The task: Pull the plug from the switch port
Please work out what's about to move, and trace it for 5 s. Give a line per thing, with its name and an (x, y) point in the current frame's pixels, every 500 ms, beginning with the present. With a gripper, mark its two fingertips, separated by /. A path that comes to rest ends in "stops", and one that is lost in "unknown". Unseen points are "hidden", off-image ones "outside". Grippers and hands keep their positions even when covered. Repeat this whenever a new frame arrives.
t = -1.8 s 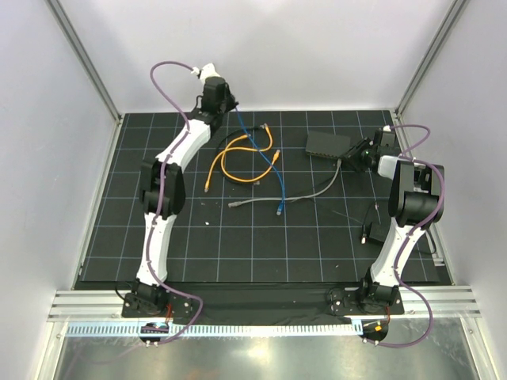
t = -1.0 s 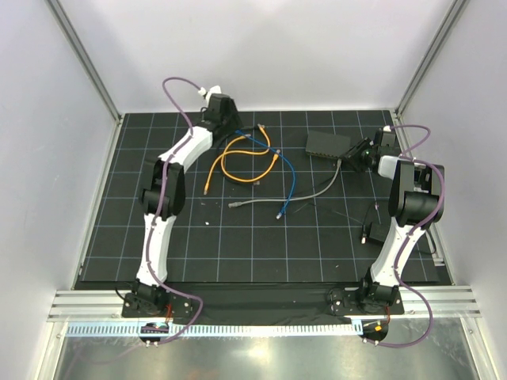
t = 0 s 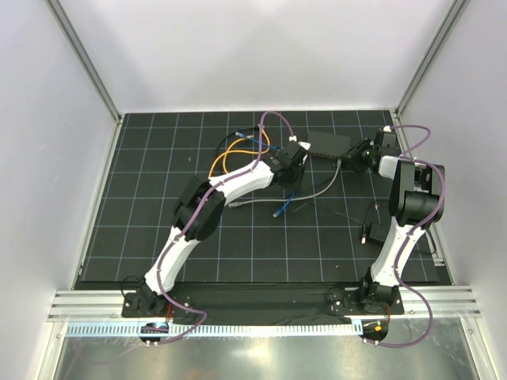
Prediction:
blue ethernet cable: (287, 162) (289, 155) (262, 150) (256, 148) stops
left gripper: (300, 184)/(295, 188) (303, 172)/(298, 175) (273, 169)/(269, 170) (296, 146)/(293, 154) (329, 151)/(324, 162) (340, 153)/(333, 163) (337, 158)/(330, 167) (336, 160)/(329, 168) stops

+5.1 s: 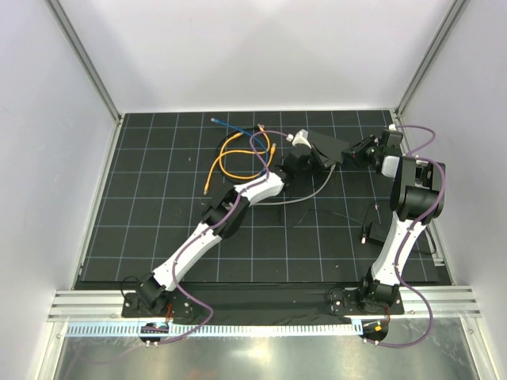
gray ethernet cable: (289, 201) (288, 203) (280, 206) (269, 199) (239, 175) (240, 178) stops
left gripper: (335, 162)/(331, 168) (335, 164)/(332, 168) (324, 163)/(321, 167) (312, 148)/(309, 152) (267, 112)/(264, 117) (295, 120)/(292, 137) (334, 137)/(328, 164) (322, 135)/(321, 163) (330, 140)/(330, 167) (327, 144)/(330, 167) (324, 151)/(326, 167)
right gripper: (344, 150)/(348, 158) (345, 150)/(348, 158) (345, 150)/(348, 158) (345, 150)/(348, 158) (345, 150)/(348, 158) (347, 153)/(349, 162) (350, 157)/(352, 168) (349, 170)/(353, 182) (344, 170)/(350, 181) (344, 168)/(349, 178) (344, 167)/(348, 175)

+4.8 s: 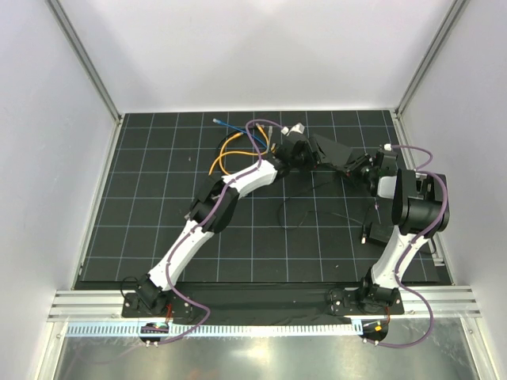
thin black power cable: (318, 211) (318, 211) (318, 211) (318, 211) (318, 211) (318, 211) (317, 217) (324, 217) (331, 218) (336, 219) (336, 219)
left gripper: (322, 150)/(326, 167) (327, 155)/(327, 168) (329, 157)/(328, 170) (328, 157)/(330, 168) (325, 156)/(332, 166) (323, 156)/(332, 165) (324, 157)/(333, 167) (316, 157)/(328, 170) (307, 157)/(322, 173) (282, 174)/(295, 187) (254, 202)/(261, 210)
right gripper: (344, 167)/(349, 176) (344, 167)/(348, 175) (343, 167)/(347, 174) (343, 166)/(346, 172) (341, 165)/(345, 171) (341, 165)/(344, 170) (327, 175)/(330, 181) (344, 187)/(348, 193) (364, 199)/(367, 206) (376, 211)/(381, 218) (381, 211)/(387, 218)

